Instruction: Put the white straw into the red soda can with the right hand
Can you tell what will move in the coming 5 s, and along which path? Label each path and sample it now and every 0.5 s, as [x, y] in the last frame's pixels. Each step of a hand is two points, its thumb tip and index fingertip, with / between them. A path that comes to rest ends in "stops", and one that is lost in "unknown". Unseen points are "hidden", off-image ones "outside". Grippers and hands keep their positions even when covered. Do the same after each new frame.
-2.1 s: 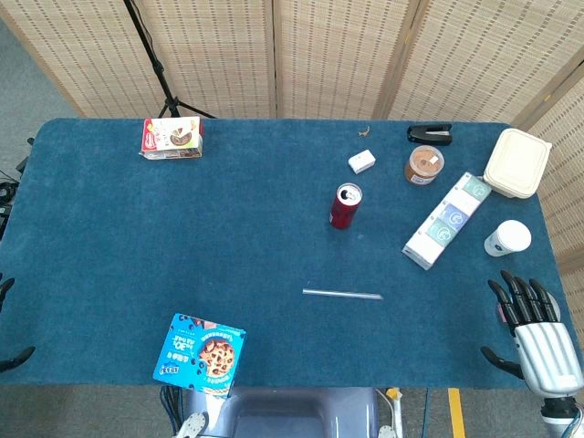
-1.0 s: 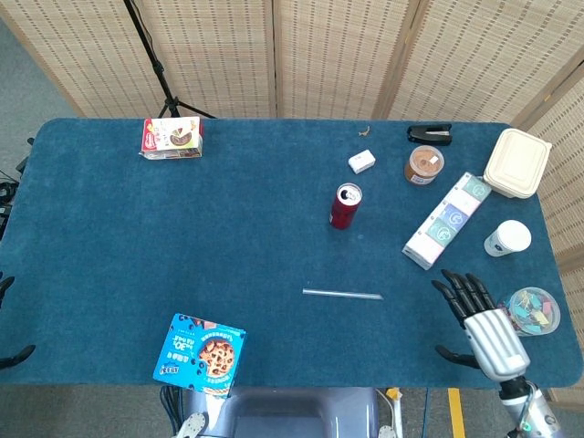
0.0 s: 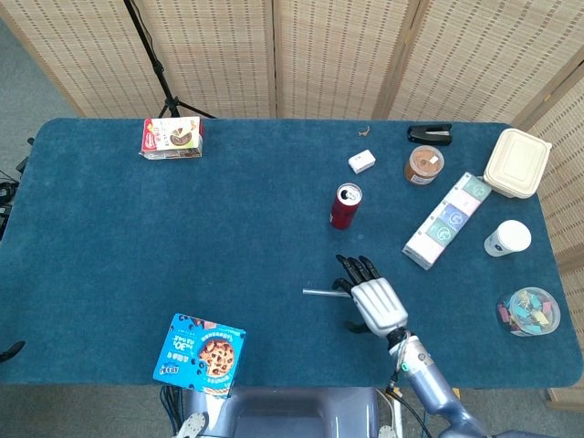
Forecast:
white translucent straw: [342, 294] [342, 294] [342, 294] [342, 294] [342, 294] [342, 294] [343, 289] [341, 283] [342, 274] [340, 243] [334, 206]
left robot hand: [24, 342]/[0, 275] [22, 341]/[0, 273] [22, 339]/[0, 272] [21, 338]/[0, 272] [19, 338]/[0, 271] [20, 338]/[0, 271] [20, 338]/[0, 271] [22, 337]/[0, 271] [29, 332]/[2, 266] [35, 322]/[11, 256] [37, 314]/[16, 247]
right robot hand: [346, 323]/[333, 287] [329, 315]/[320, 283] [323, 306]/[315, 281] [321, 301]/[315, 282] [320, 299]/[316, 283] [320, 296]/[317, 286] [320, 294]/[318, 289] [322, 293]/[319, 288] [324, 283]/[321, 277] [320, 250]/[317, 243] [313, 207]/[309, 200]

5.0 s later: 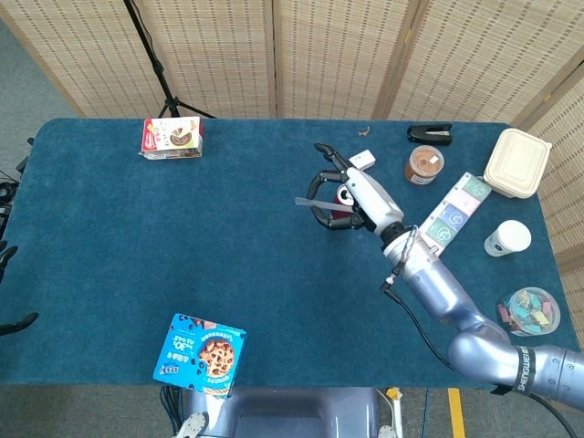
white translucent straw: [334, 206] [326, 162] [324, 152] [324, 161] [332, 166] [340, 168] [346, 168] [350, 171] [349, 174] stops
left robot hand: [37, 314]/[16, 247] [37, 311]/[15, 245] [29, 309]/[4, 242] [25, 309]/[0, 243] [27, 310]/[0, 244] [28, 310]/[3, 243] [31, 308]/[7, 242] stops
right robot hand: [313, 207]/[309, 200] [322, 162]/[320, 152] [325, 144]/[326, 134] [327, 152]/[328, 143] [336, 159]/[337, 150] [344, 160]/[345, 151] [351, 160]/[351, 152] [355, 163]/[354, 154] [353, 167]/[352, 158] stops

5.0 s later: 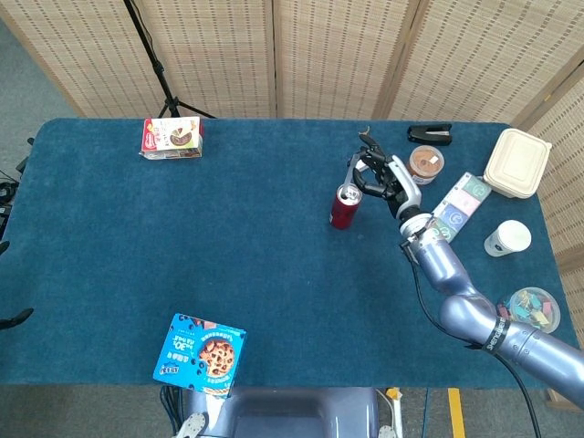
white translucent straw: [349, 176] [349, 177] [350, 181] [349, 189] [347, 195] [347, 199] [343, 203] stops
left robot hand: [33, 309]/[9, 242] [32, 309]/[8, 243] [34, 310]/[10, 244] [35, 310]/[12, 244] [34, 310]/[11, 244] [35, 311]/[13, 245] [36, 311]/[14, 245] [34, 312]/[11, 245] [36, 310]/[12, 245] [39, 308]/[16, 242] [40, 318]/[15, 253]
right robot hand: [355, 170]/[353, 161] [355, 171]/[353, 162] [356, 174]/[354, 165] [354, 181]/[352, 172] [351, 187]/[349, 179] [351, 192]/[349, 184] [347, 196]/[344, 187] [344, 198]/[335, 184] [347, 199]/[350, 163] [361, 215]/[370, 145] [454, 270]/[457, 204]

